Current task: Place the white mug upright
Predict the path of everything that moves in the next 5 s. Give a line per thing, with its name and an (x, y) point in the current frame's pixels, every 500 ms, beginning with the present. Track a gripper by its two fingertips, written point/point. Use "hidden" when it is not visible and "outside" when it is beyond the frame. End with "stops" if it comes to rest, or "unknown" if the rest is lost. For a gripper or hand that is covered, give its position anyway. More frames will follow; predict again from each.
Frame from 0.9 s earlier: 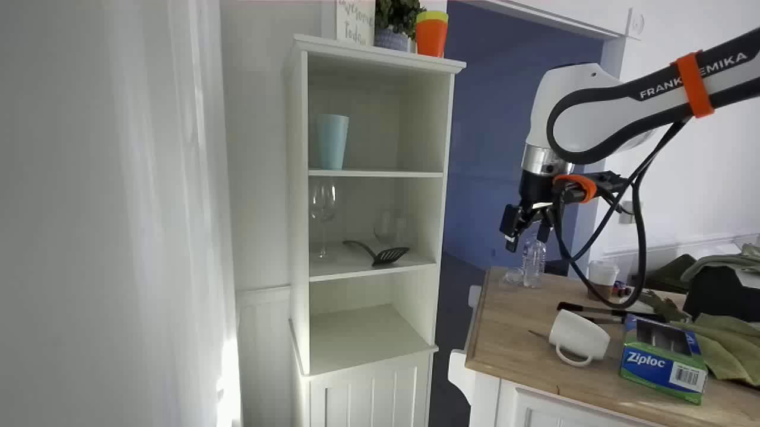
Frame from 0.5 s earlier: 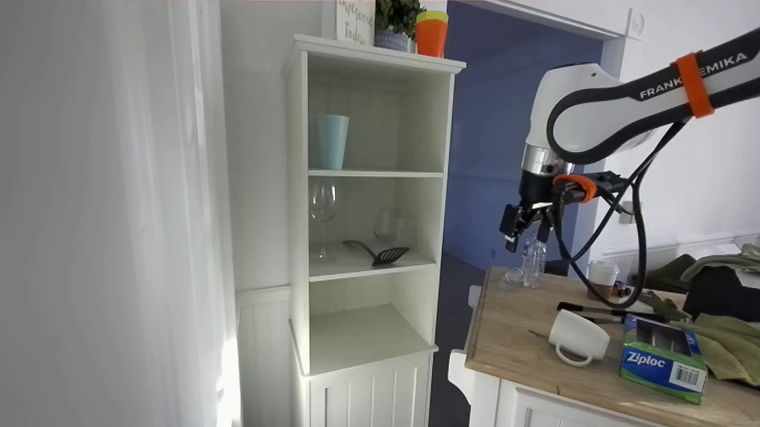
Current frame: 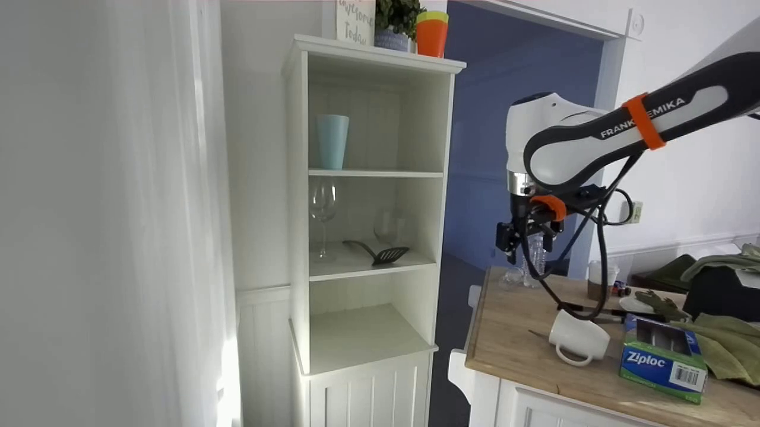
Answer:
white mug: (578, 338) (578, 338) (578, 338) (578, 338) (579, 338) (579, 338) (579, 338) (569, 329) (555, 313) (561, 303) (554, 298)
gripper: (546, 249)/(513, 261) (566, 258)/(531, 271) (581, 282)/(545, 294) (580, 288)/(544, 300) (587, 300)/(552, 312) (589, 305)/(556, 318) (588, 317)/(572, 324) (589, 319)/(585, 321) (576, 307)/(572, 309) (582, 296)/(577, 296) (577, 297)/(573, 297)

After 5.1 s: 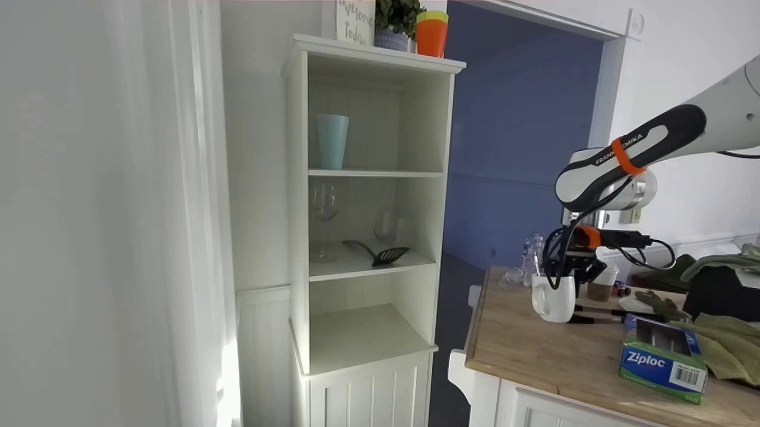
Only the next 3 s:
white mug: (553, 298) (544, 297) (536, 293) (537, 286) (543, 282) (547, 291) (545, 294)
gripper: (574, 296)/(569, 296) (565, 299)/(560, 299) (551, 294)/(547, 294) (552, 288)/(549, 288) (562, 283)/(558, 282) (564, 297)/(560, 296) (564, 294)/(554, 291)

